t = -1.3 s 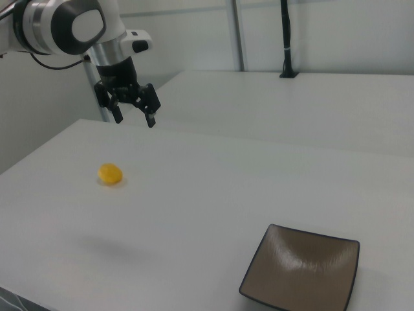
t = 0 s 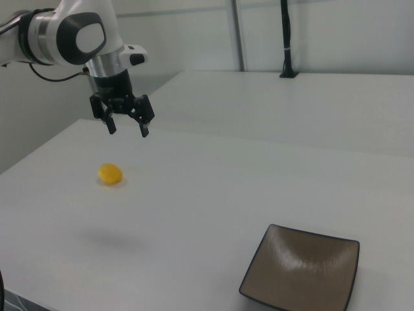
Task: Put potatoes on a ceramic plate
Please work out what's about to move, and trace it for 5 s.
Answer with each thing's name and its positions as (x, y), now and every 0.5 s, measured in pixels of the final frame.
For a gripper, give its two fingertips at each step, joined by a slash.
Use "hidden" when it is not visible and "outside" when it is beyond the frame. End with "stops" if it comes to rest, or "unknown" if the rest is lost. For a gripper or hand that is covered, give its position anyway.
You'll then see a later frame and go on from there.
yellow potato: (110, 174) (110, 174) (110, 174) (110, 174) (110, 174) (110, 174) (110, 174) (110, 174) (109, 169) (108, 158) (106, 146)
gripper: (145, 136)/(115, 133) (127, 139)/(102, 134) (108, 139)/(92, 128) (93, 148)/(87, 135) (83, 159)/(89, 143) (87, 166)/(100, 148) (94, 173)/(108, 156) (98, 179)/(112, 162) (105, 179)/(114, 167) (106, 178)/(115, 166) (100, 156)/(106, 143)

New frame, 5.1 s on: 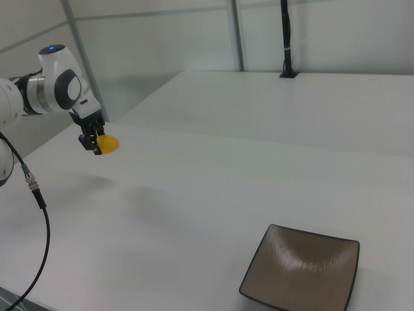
yellow potato: (106, 144) (115, 130) (137, 129) (175, 148) (213, 168) (245, 193) (271, 227) (296, 260) (299, 267) stops
gripper: (100, 154)/(105, 141) (114, 139)/(110, 128) (138, 125)/(123, 120) (174, 133)/(152, 132) (229, 165)/(201, 165) (269, 207)/(241, 208) (304, 253)/(276, 255) (313, 267)/(282, 270) (306, 235)/(265, 239) (218, 159)/(179, 155) (153, 131)/(123, 126)

